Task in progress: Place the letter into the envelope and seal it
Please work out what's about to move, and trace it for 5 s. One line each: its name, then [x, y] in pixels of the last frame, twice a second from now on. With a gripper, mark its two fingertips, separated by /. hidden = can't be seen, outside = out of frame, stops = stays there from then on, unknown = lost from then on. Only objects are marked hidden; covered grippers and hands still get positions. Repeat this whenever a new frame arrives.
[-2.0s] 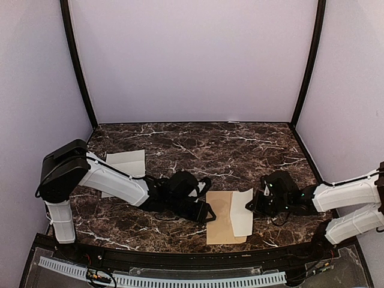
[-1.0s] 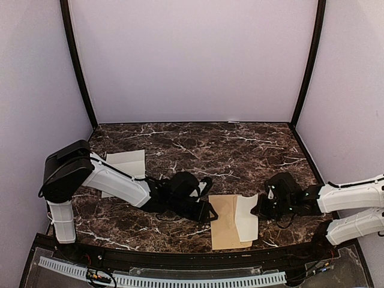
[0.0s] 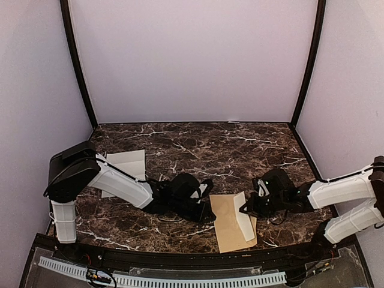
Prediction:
robot's right gripper: [241, 209]/[241, 209] [241, 203]/[248, 205] [247, 207]/[254, 209] [248, 213]/[253, 214] [241, 215]/[245, 216] [243, 214]/[250, 215] [253, 216]/[261, 218] [253, 219]/[260, 220] [250, 218]/[255, 219] [246, 218]/[250, 218] [241, 216]/[247, 217]

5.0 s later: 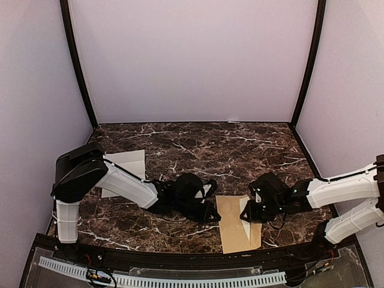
robot's left gripper: [218, 219]/[219, 219] [219, 219]/[220, 219] [218, 219]/[219, 219] [217, 218]/[218, 218] [216, 213]/[222, 213] [212, 204]/[220, 204] [212, 201]/[220, 201] [215, 200]/[219, 200] stops
robot's right gripper: [241, 216]/[247, 217] [247, 210]/[252, 211] [247, 211]/[248, 211] [244, 212]/[244, 212] [244, 202]/[254, 203] [246, 199]/[255, 200] [244, 200]/[253, 200] [242, 199]/[249, 198] [239, 199]/[245, 198] [241, 199]/[253, 199] [245, 202]/[251, 202]

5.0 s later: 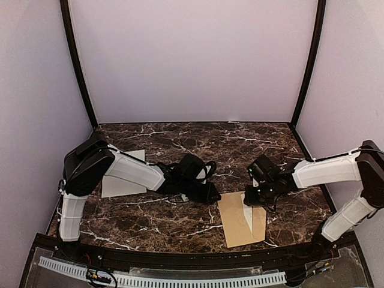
brown envelope: [241, 218] [241, 218] [239, 216] [240, 218] [239, 218] [239, 218] [239, 211] [239, 200] [240, 196] [239, 193] [238, 199]
folded white letter: [242, 217] [242, 217] [241, 216] [241, 217] [241, 217] [240, 217] [240, 210] [241, 198] [241, 194] [240, 191] [241, 197]
robot's left gripper: [216, 199]/[220, 199] [216, 199]/[220, 199] [216, 198]/[219, 199] [217, 199]/[220, 199] [217, 200]/[220, 200] [217, 199]/[219, 199] [208, 199]/[218, 199] [206, 197]/[217, 194] [213, 192]/[221, 189] [217, 186]/[221, 184] [218, 187]/[219, 187]
robot's right gripper: [245, 201]/[251, 202] [245, 201]/[252, 201] [250, 202]/[256, 203] [251, 203]/[251, 203] [248, 204]/[248, 204] [246, 203]/[246, 203] [247, 191]/[247, 191] [247, 182]/[247, 182] [248, 179]/[248, 179] [248, 176]/[248, 176] [250, 180]/[250, 180]

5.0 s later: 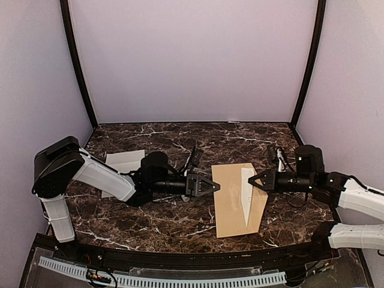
brown envelope: [238, 199] [236, 200] [236, 197] [237, 197] [236, 196] [234, 193] [235, 192] [237, 187] [238, 186] [237, 190] [239, 186]
folded white letter: [241, 197] [242, 198] [240, 196] [239, 195] [238, 194] [237, 190] [238, 188] [239, 184] [241, 184] [242, 187] [240, 183]
robot's left gripper: [218, 187]/[219, 187] [219, 189]/[219, 189] [221, 186]/[221, 186] [223, 185]/[223, 185] [223, 186]/[223, 186] [223, 181]/[223, 181] [223, 180]/[223, 180] [221, 179]/[222, 179] [221, 183]/[221, 183] [220, 186]/[220, 186] [223, 182]/[223, 182]
robot's right gripper: [250, 180]/[250, 180] [251, 179]/[252, 179] [247, 179]/[247, 179] [245, 179]/[245, 179] [245, 178]/[245, 178] [247, 180]/[248, 181] [243, 183]/[243, 183] [242, 177]/[242, 177] [246, 175]/[246, 175] [245, 178]/[246, 178] [243, 175]/[243, 175]

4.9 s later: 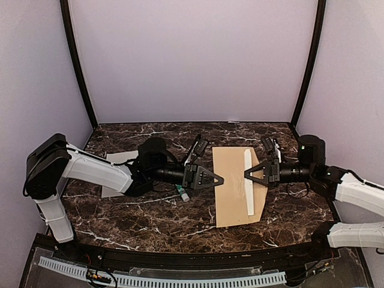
brown envelope: [239, 186] [238, 185] [238, 185] [237, 185] [233, 185] [229, 185] [234, 183] [233, 198] [228, 210] stops
folded white letter: [240, 183] [239, 182] [238, 182] [236, 182] [232, 183] [229, 183] [232, 182] [230, 197] [226, 209] stops
robot's left gripper: [222, 182]/[222, 182] [223, 181]/[223, 181] [223, 181]/[223, 181] [223, 181]/[223, 181] [223, 180]/[224, 180] [224, 179]/[224, 179] [215, 179]/[220, 179] [177, 167]/[188, 165] [125, 167]/[141, 160] [103, 172]/[119, 164] [100, 178]/[117, 170]
robot's right gripper: [244, 175]/[244, 175] [243, 174]/[244, 175] [246, 180]/[247, 181] [243, 180]/[243, 180] [237, 184]/[237, 184] [233, 184]/[233, 184] [237, 179]/[237, 179] [236, 193]/[236, 193] [233, 180]/[249, 183] stops

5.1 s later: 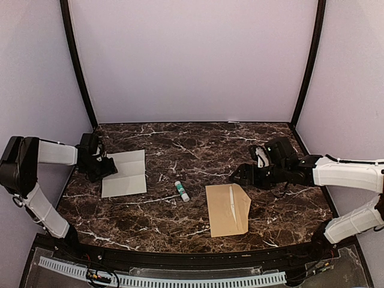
creased white paper sheet: [124, 174] [133, 173] [144, 172] [145, 172] [147, 175] [151, 186] [155, 194] [155, 194] [155, 195] [155, 197] [156, 200]
green and white glue stick: [182, 191] [182, 191] [182, 191] [182, 191] [183, 191] [185, 192] [188, 192] stops
robot's left gripper: [102, 178]/[117, 171] [110, 179]/[118, 175] [130, 194]/[138, 192] [124, 162]/[134, 158] [134, 161]/[145, 158] [138, 173]/[149, 171] [134, 187]/[144, 184] [129, 193]/[140, 187] [128, 215]/[139, 208] [132, 213]/[142, 207] [133, 211]/[143, 205]
robot's right gripper: [231, 179]/[248, 182] [229, 181]/[246, 184] [221, 184]/[239, 187] [214, 178]/[231, 181] [211, 177]/[228, 180] [206, 178]/[223, 181] [190, 180]/[207, 180] [172, 174]/[186, 171] [164, 173]/[174, 171] [165, 180]/[170, 179] [166, 182]/[167, 182]

